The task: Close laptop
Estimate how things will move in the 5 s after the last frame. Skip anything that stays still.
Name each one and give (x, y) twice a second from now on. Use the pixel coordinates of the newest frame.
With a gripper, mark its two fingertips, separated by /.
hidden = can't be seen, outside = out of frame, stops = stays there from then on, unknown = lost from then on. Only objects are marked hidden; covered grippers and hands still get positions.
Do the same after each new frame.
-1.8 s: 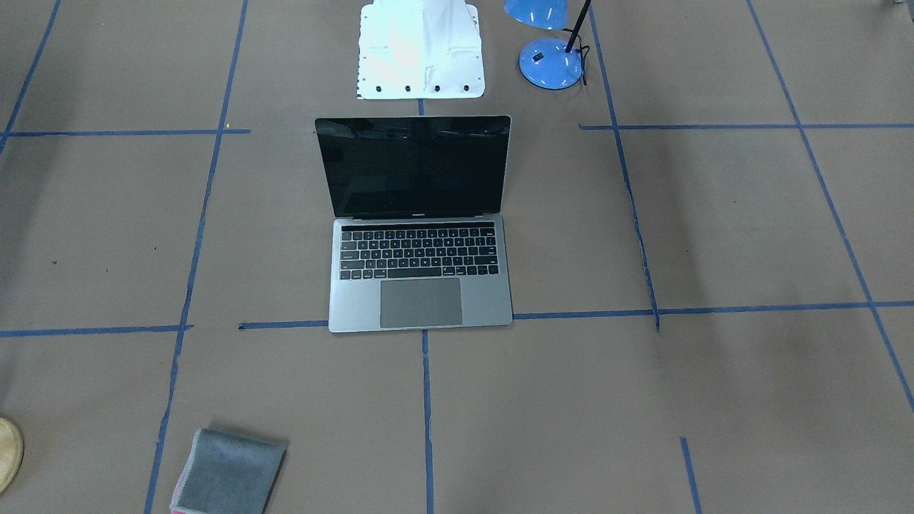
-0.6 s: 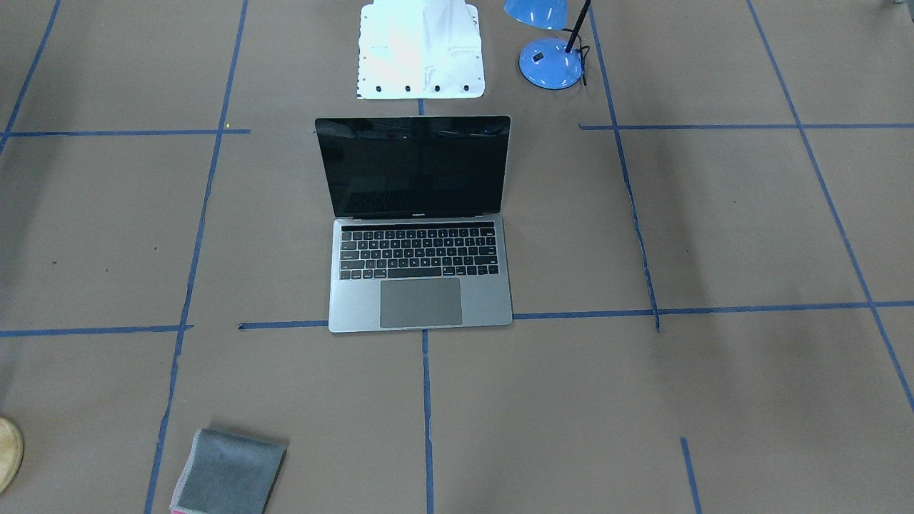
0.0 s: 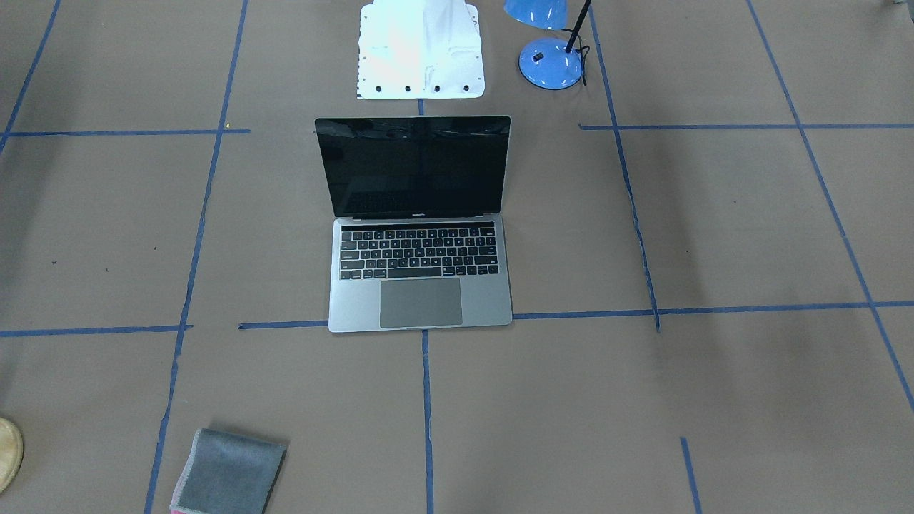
robot's left gripper: outside outside outside/(911, 156) (811, 124)/(759, 119) (631, 80)/(583, 71) (518, 73)/(499, 69) (464, 76)/(464, 76) (457, 90)/(457, 90) (456, 108)/(456, 108) (452, 121)/(452, 121) (457, 142)/(457, 142)
robot's right gripper: outside outside outside outside (65, 138)/(25, 144) (188, 115)/(185, 116) (274, 105)/(274, 105) (321, 106)/(321, 106) (344, 114)/(344, 114) (347, 133)/(347, 133) (344, 154)/(344, 154)

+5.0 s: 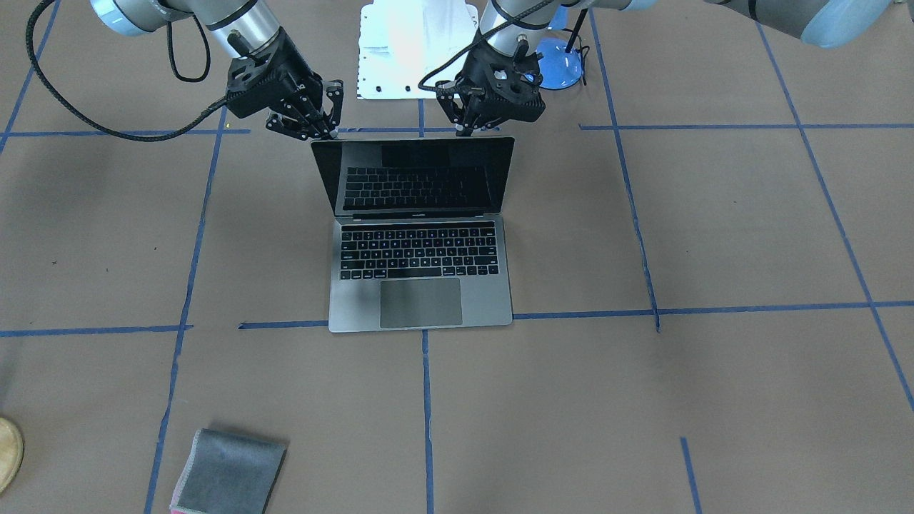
silver laptop: (417, 233) (417, 252) (418, 265) (419, 272) stops
robot's left gripper: (458, 145)/(458, 145) (458, 185)/(458, 185) (463, 211)/(462, 211) (465, 243)/(465, 243) (470, 272)/(470, 272) (471, 287)/(471, 287) (474, 302)/(474, 302) (474, 307)/(474, 307) (475, 305)/(463, 305) (534, 297)/(484, 300) (622, 288)/(568, 289)
robot's right gripper: (342, 155)/(342, 155) (339, 177)/(339, 177) (354, 220)/(354, 220) (364, 250)/(364, 250) (366, 270)/(366, 270) (371, 295)/(371, 295) (374, 299)/(374, 299) (373, 301)/(373, 301) (361, 298)/(338, 303) (286, 274)/(232, 282) (98, 220)/(31, 233)

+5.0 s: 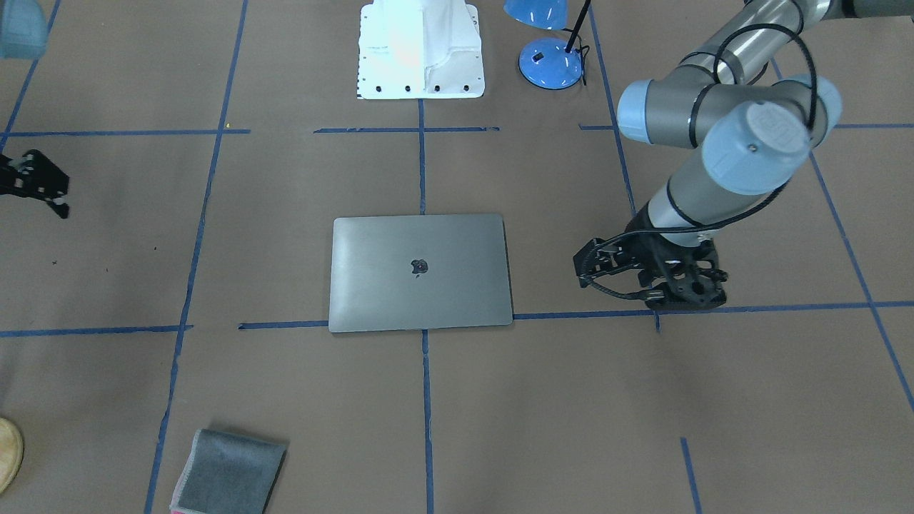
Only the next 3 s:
robot's left gripper: (634, 286)/(579, 287) (795, 268)/(736, 267) outside/(911, 222) outside stops
robot's right gripper: (79, 217)/(11, 230) outside outside outside outside outside outside

